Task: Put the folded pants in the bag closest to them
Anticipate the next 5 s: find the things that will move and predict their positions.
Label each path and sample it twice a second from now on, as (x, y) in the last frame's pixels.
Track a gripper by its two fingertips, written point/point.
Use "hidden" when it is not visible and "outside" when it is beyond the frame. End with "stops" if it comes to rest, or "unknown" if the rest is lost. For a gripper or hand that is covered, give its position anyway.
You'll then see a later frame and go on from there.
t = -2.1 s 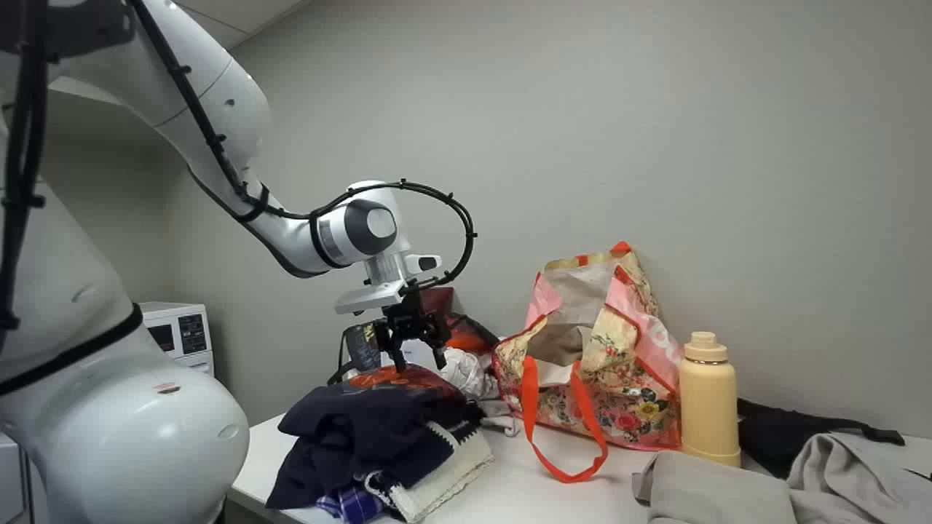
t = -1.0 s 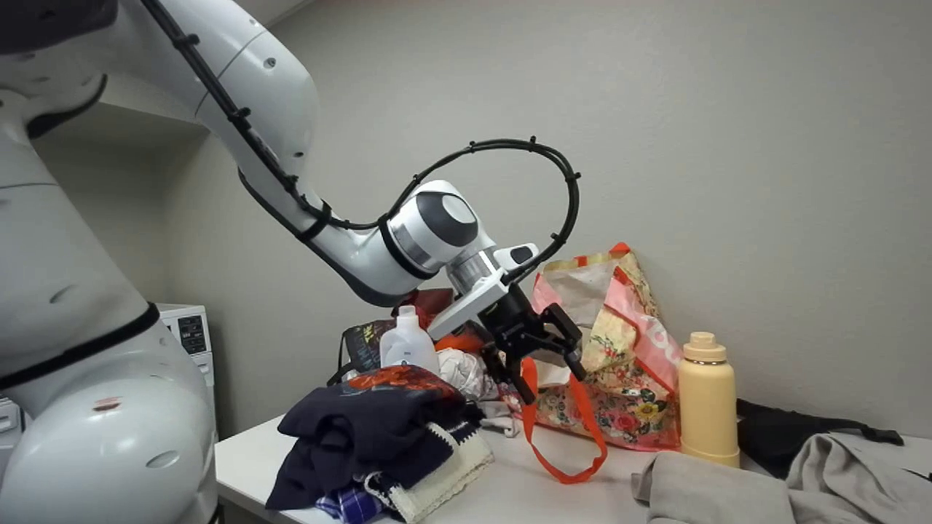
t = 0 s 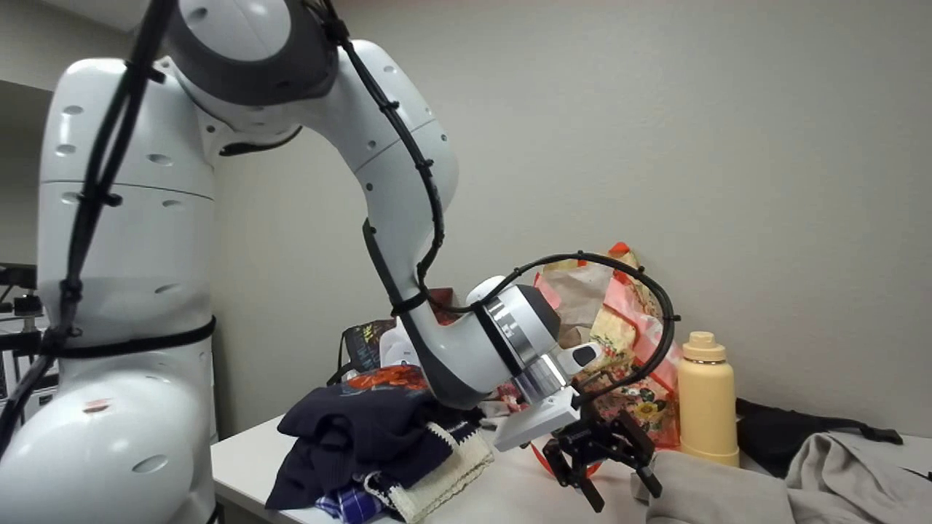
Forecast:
folded gray pants: (717, 498) (717, 498) (717, 498) (713, 497) (693, 493) (641, 450) (606, 346) (575, 232) (571, 180) (590, 207) (597, 242)
gripper: (654, 490)/(601, 504) outside outside outside outside (624, 452)/(608, 453) (599, 317)/(586, 323) (557, 172)/(549, 183) (553, 130)/(547, 143) (575, 174)/(569, 185) (585, 206)/(579, 216)

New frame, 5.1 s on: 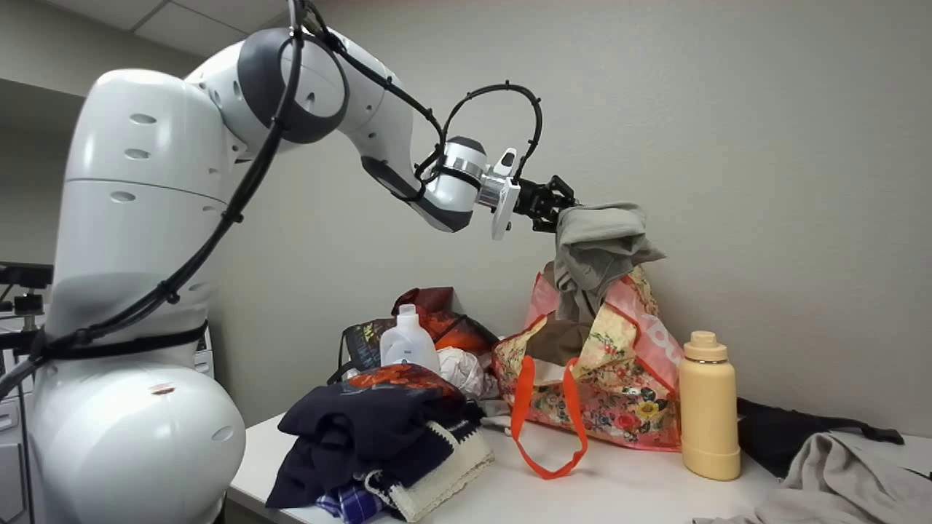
folded gray pants: (599, 252) (595, 270) (596, 281) (615, 281) (624, 279) (607, 295) (598, 303) (596, 308) (588, 306) stops
gripper: (587, 213)/(581, 223) (578, 233)/(573, 242) (578, 250)/(574, 259) (605, 245)/(601, 255) (612, 245)/(609, 256) (593, 270)/(590, 280) (582, 278)/(578, 287) (582, 281)/(578, 291) (569, 280)/(567, 290) (563, 280)/(559, 289) (568, 289)/(561, 295)

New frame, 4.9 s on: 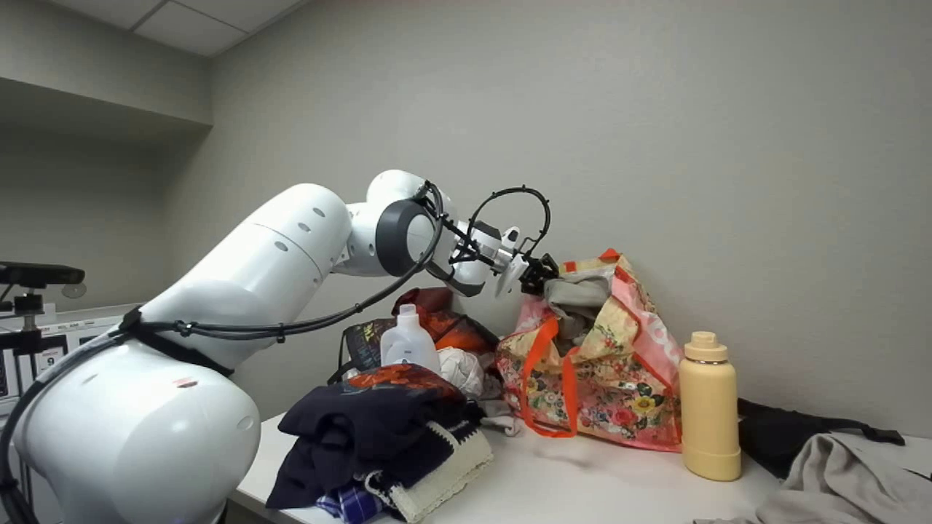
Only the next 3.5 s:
folded gray pants: (582, 309) (585, 315) (585, 321) (585, 322) (583, 322) (575, 333) (553, 356) (553, 358)
gripper: (564, 283)/(559, 290) (580, 296)/(573, 302) (593, 289)/(581, 302) (600, 282)/(583, 302) (601, 291)/(580, 309) (594, 253)/(573, 268) (592, 213)/(571, 229) (588, 195)/(568, 216)

